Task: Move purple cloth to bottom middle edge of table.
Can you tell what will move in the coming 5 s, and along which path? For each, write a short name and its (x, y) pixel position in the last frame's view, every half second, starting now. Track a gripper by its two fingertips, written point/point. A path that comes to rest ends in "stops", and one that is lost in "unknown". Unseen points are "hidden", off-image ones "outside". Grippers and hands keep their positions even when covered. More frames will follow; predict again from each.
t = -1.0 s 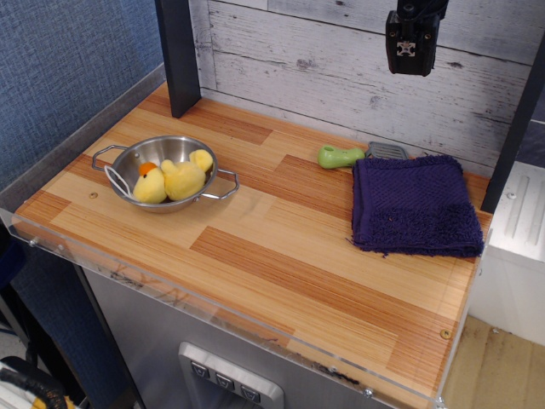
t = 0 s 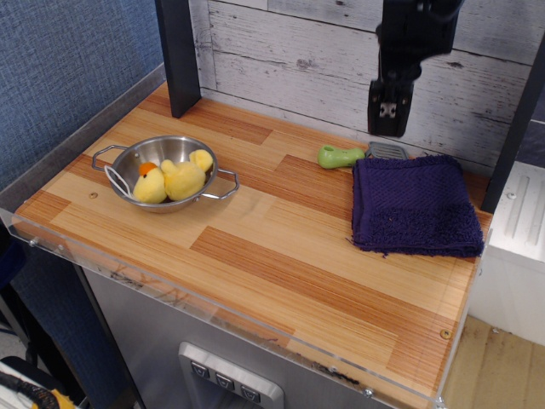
purple cloth: (414, 206) (414, 206) (415, 205) (416, 202) (405, 204) (348, 214) (301, 224) (275, 233) (255, 241) (251, 248) (251, 248)
black robot gripper: (386, 131)/(388, 121) (389, 180)/(393, 169) (401, 220)/(404, 208) (402, 228)/(405, 217) (388, 233)/(392, 222) (334, 242)/(339, 231) (287, 253)/(292, 242) (261, 263)/(267, 252) (241, 271)/(247, 260) (236, 260)/(242, 249) (238, 233)/(244, 222)

